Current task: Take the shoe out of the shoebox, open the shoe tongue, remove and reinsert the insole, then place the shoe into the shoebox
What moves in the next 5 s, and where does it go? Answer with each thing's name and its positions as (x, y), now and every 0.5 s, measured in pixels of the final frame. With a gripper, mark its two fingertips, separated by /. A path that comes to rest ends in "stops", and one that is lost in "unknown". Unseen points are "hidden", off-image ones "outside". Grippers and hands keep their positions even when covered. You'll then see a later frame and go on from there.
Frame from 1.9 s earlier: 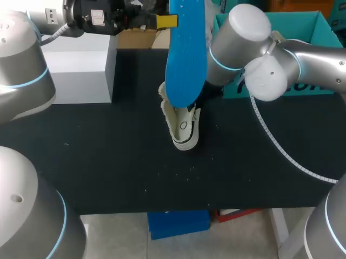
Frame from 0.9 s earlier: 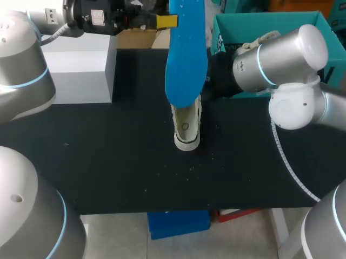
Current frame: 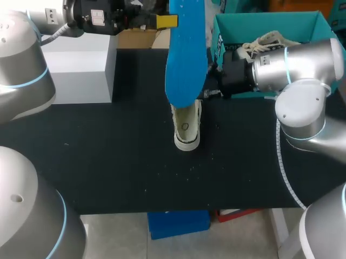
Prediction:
white and blue insole: (187, 47) (190, 48) (195, 53) (199, 62) (201, 98) (192, 112) (183, 131) (180, 140) (176, 148) (163, 137) (163, 117)
robot's left gripper: (177, 19)/(177, 20) (177, 19)/(177, 20) (192, 43)/(191, 44) (195, 49)/(194, 51) (191, 100)/(191, 101) (184, 117)/(184, 119) (176, 148)/(175, 149) (168, 160)/(167, 160) (169, 173)/(169, 173) (157, 163)/(157, 164) (156, 136)/(155, 137)
robot's right gripper: (180, 80)/(192, 95) (187, 75)/(193, 94) stops

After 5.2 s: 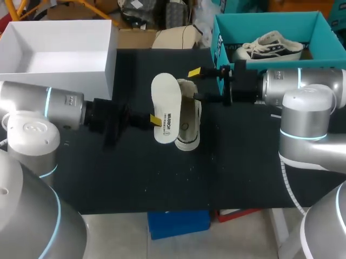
white and blue insole: (167, 107) (172, 99) stops
robot's left gripper: (160, 125)/(160, 126) (165, 114)/(165, 115) (165, 115)/(165, 115) (166, 115)/(165, 115) (166, 115)/(165, 115) (159, 120)/(154, 125) (140, 118)/(119, 130) (141, 115)/(112, 120) (147, 112)/(114, 109) (159, 111)/(126, 108) (168, 96)/(135, 93)
robot's right gripper: (188, 76)/(192, 95) (188, 76)/(192, 95) (182, 81)/(185, 100) (171, 91)/(173, 100) (170, 96)/(171, 100) stops

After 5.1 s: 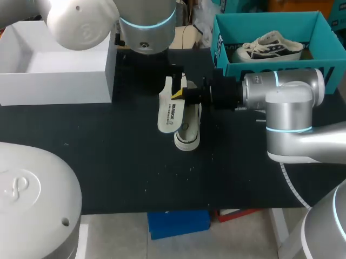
robot's left gripper: (172, 93)/(139, 90) (187, 93)/(154, 94) (188, 104)/(156, 107) (184, 99)/(153, 102) (178, 79)/(148, 82) (183, 62)/(155, 65) (189, 56)/(161, 58) (190, 67)/(161, 69) (187, 97)/(157, 100) (182, 115)/(150, 119) (167, 115)/(139, 124)

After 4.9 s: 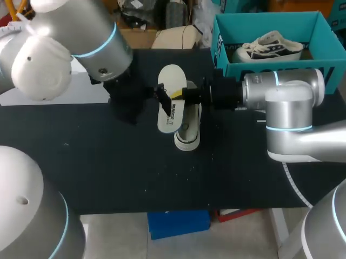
robot's left gripper: (170, 115)/(141, 123) (162, 115)/(138, 127) (154, 110)/(135, 126) (148, 108)/(137, 128) (137, 108)/(136, 127) (135, 107)/(137, 125) (144, 97)/(145, 113) (160, 94)/(160, 101) (169, 90)/(170, 96) (173, 92)/(173, 94) (171, 93)/(171, 94)

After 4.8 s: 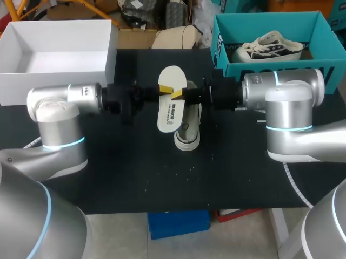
white and blue insole: (172, 99) (171, 100) (166, 115) (159, 136) (161, 139) (162, 147) (164, 152) (173, 144) (181, 129) (184, 125) (184, 124)
robot's left gripper: (172, 92)/(172, 95) (171, 94)/(171, 95) (165, 108)/(165, 109) (160, 129)/(159, 130) (162, 132)/(161, 133) (165, 140)/(165, 142) (168, 149)/(166, 150) (176, 139)/(175, 140) (184, 124)/(182, 125) (193, 112)/(188, 116) (193, 113)/(175, 125)
robot's right gripper: (170, 98)/(171, 99) (170, 96)/(171, 100) (180, 86)/(187, 101) (190, 90)/(206, 99) (189, 91)/(208, 98) (195, 109)/(216, 111) (205, 115)/(224, 116) stops

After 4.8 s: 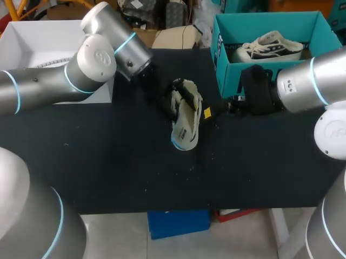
white and blue insole: (185, 124) (184, 124) (184, 124) (183, 122) (184, 116) (187, 111) (187, 112) stops
robot's left gripper: (196, 111)/(182, 121) (188, 122)/(169, 133) (179, 132)/(165, 144) (173, 140)/(172, 141) (176, 130)/(175, 132) (183, 120)/(182, 122) (185, 127)/(184, 128) (195, 129)/(186, 135) (185, 117)/(173, 125) (178, 106)/(178, 107) (168, 77)/(168, 77)

